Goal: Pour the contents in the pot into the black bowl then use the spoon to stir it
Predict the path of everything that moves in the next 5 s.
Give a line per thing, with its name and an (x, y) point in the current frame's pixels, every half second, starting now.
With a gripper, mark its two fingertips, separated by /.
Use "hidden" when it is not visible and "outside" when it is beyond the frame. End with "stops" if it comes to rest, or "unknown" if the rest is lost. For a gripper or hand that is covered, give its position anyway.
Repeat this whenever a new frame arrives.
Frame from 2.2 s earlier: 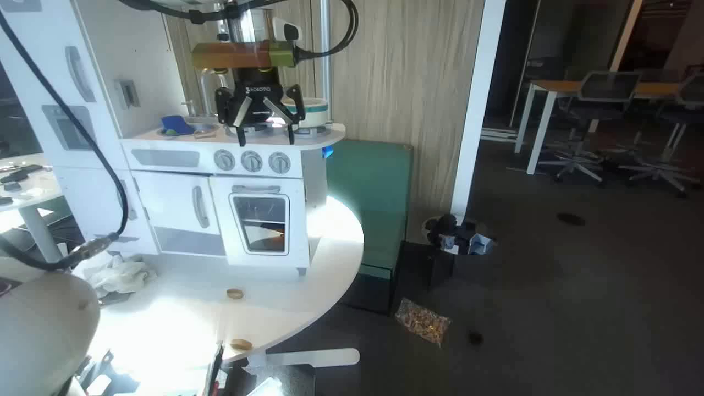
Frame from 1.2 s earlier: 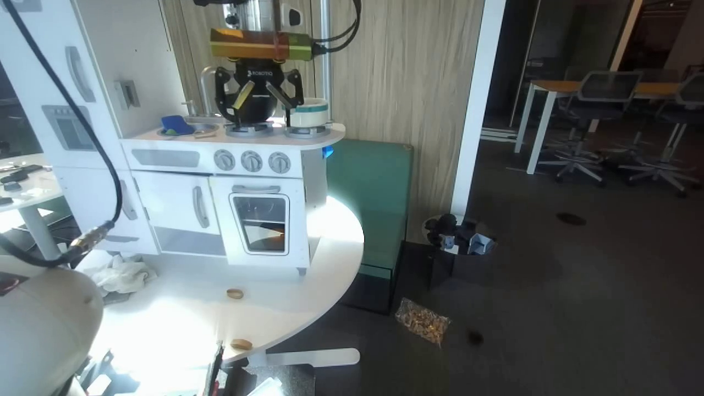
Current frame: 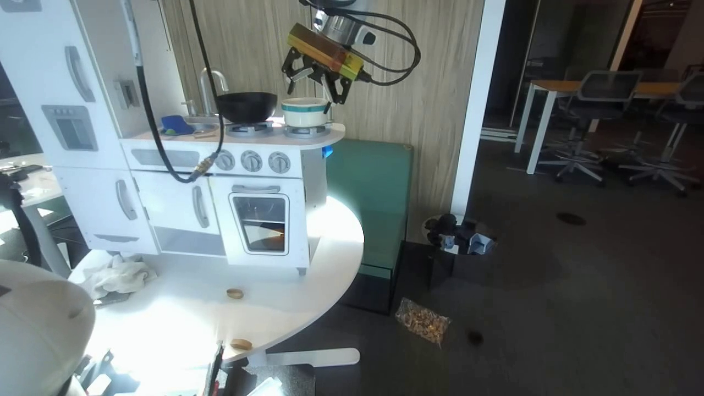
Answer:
white pot with teal stripe: (305, 112) (305, 112) (305, 112) (305, 112) (303, 110) (302, 108) (301, 104) (300, 101) (291, 92) (277, 80) (275, 73)
gripper: (324, 114)/(291, 97) (323, 120)/(294, 99) (323, 127)/(295, 106) (324, 124)/(297, 104) (319, 125)/(294, 105) (308, 120)/(296, 110) (304, 117)/(298, 113) (299, 114)/(293, 109) (288, 98)/(282, 92) (269, 82)/(263, 77) (266, 75)/(260, 72)

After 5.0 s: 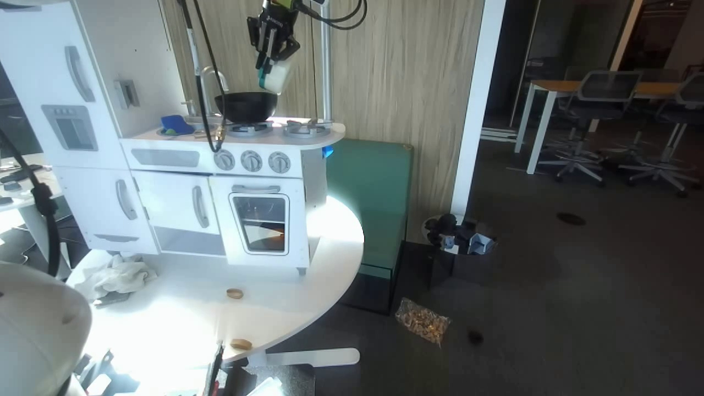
white pot with teal stripe: (275, 73) (266, 74) (252, 76) (249, 75) (243, 71) (238, 68) (255, 65) (258, 59) (248, 43) (252, 46) (261, 53)
tan toy food piece: hidden hidden hidden hidden hidden hidden (204, 178) (212, 299) (205, 309) stops
gripper: (266, 75)/(260, 72) (257, 76)/(250, 74) (246, 78)/(240, 77) (244, 77)/(237, 77) (244, 77)/(238, 79) (232, 71)/(226, 74) (256, 73)/(250, 76) (251, 67)/(245, 70) (240, 45)/(232, 44) (241, 47)/(233, 43) (251, 58)/(244, 53)

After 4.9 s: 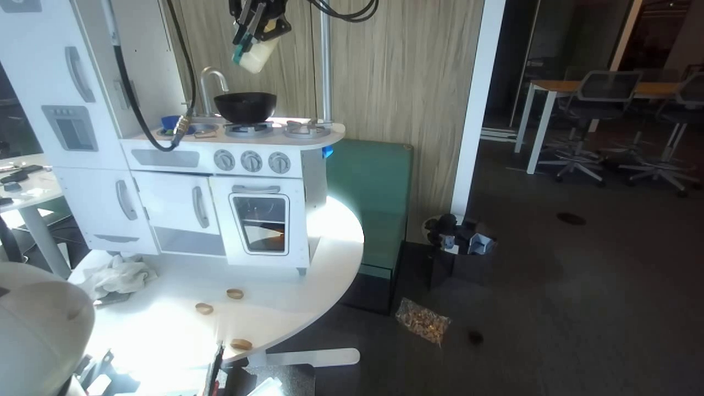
white pot with teal stripe: (255, 48) (278, 66) (297, 77) (304, 92) (303, 99) (301, 102) (298, 106) (296, 111) stops
gripper: (246, 54)/(238, 48) (271, 71)/(264, 65) (288, 80)/(283, 74) (297, 98)/(291, 92) (297, 103)/(292, 98) (294, 102)/(290, 95) (294, 108)/(290, 102) (297, 111)/(286, 95) (305, 103)/(283, 76) (288, 76)/(256, 58) (269, 75)/(232, 73)

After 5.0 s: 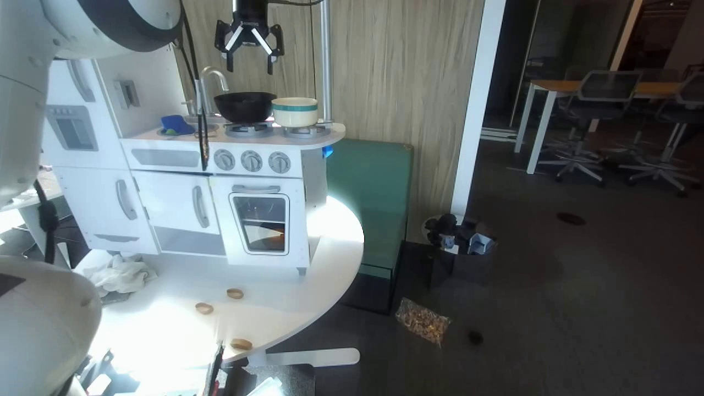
gripper: (269, 75)/(232, 73) (271, 81)/(234, 82) (267, 92)/(233, 95) (253, 102)/(223, 116) (220, 83)/(189, 102) (214, 119)/(183, 143) (215, 127)/(187, 153) (202, 123)/(181, 148) (164, 113)/(150, 139) (161, 108)/(152, 135) (172, 115)/(162, 140)

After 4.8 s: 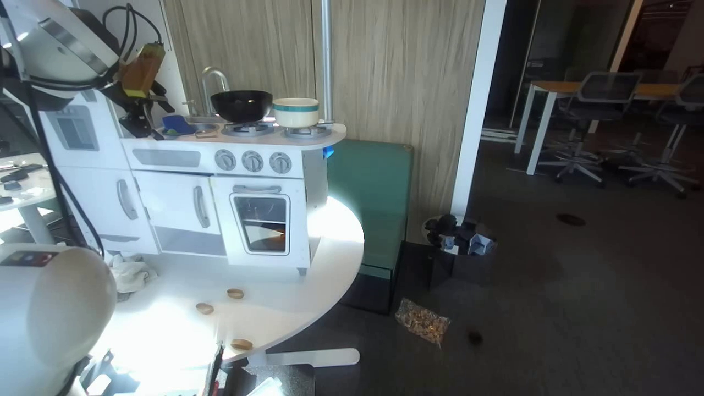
metal spoon: (185, 134) (185, 134) (181, 127) (176, 119) (174, 106) (181, 77) (187, 49) (207, 44) (216, 71) (225, 85) (225, 87)
gripper: (169, 112)/(160, 138) (172, 121)/(165, 141) (168, 133)/(166, 139) (161, 123)/(160, 125) (144, 91)/(143, 94) (121, 45)/(120, 48) (144, 15)/(142, 18) (191, 24)/(189, 26) (197, 54)/(195, 56) (210, 66)/(207, 68) (215, 78)/(213, 80)

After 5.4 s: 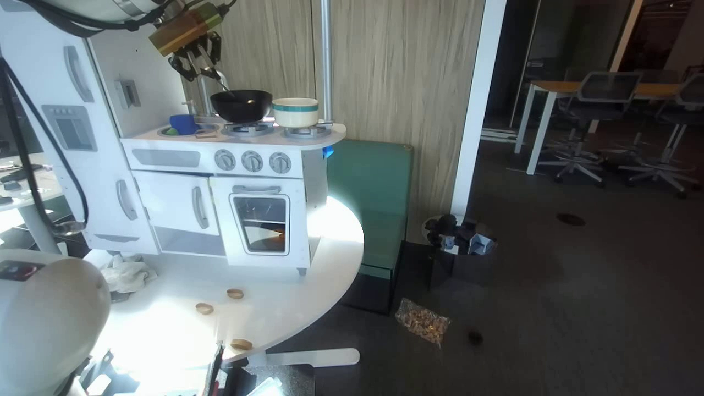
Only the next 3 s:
gripper: (217, 78)/(214, 79) (222, 79)/(220, 80) (223, 78)/(220, 80) (221, 76)/(219, 78) (225, 73)/(223, 75) (226, 74)/(224, 76) (196, 81)/(195, 83)

